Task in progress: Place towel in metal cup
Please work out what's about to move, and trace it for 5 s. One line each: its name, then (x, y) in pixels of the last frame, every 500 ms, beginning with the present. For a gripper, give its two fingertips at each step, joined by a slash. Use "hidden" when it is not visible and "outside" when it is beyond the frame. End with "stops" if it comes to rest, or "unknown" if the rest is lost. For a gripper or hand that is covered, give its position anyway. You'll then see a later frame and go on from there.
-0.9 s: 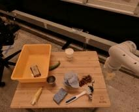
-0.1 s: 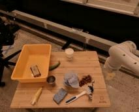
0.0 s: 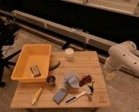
gray towel: (71, 80) (71, 80) (71, 80) (71, 80) (71, 80) (71, 80) (71, 80) (71, 80) (71, 80) (70, 79) (68, 78)
robot's right gripper: (107, 79)/(103, 66) (107, 79)/(103, 66) (107, 78)/(103, 66) (107, 78)/(103, 65) (98, 79)/(94, 66) (83, 81)/(78, 69) (75, 84)/(67, 73) (74, 86)/(65, 76) (71, 84)/(67, 80) (70, 82)/(66, 79) (68, 83)/(64, 79)

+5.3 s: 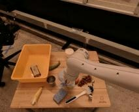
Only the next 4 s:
gray towel: (66, 78) (63, 77) (53, 75) (49, 74) (50, 76) (51, 77) stops
robot's right gripper: (67, 83)/(64, 80) (64, 81)/(61, 78) (53, 78)/(50, 75) (50, 77)/(46, 74) (52, 79)/(48, 77) (53, 81)/(47, 78) (57, 82)/(44, 74) (56, 82)/(42, 75) (57, 80)/(44, 72)

